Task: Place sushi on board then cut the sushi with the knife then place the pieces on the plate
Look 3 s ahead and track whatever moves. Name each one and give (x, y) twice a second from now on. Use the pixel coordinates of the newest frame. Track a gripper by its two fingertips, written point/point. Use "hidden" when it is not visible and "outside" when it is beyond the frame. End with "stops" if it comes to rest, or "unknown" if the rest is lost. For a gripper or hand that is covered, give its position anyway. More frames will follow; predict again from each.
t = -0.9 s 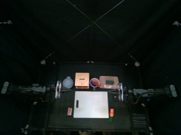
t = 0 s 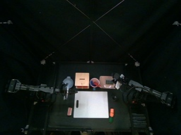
right gripper: (111, 80)/(111, 81) (110, 80)/(109, 84) stops

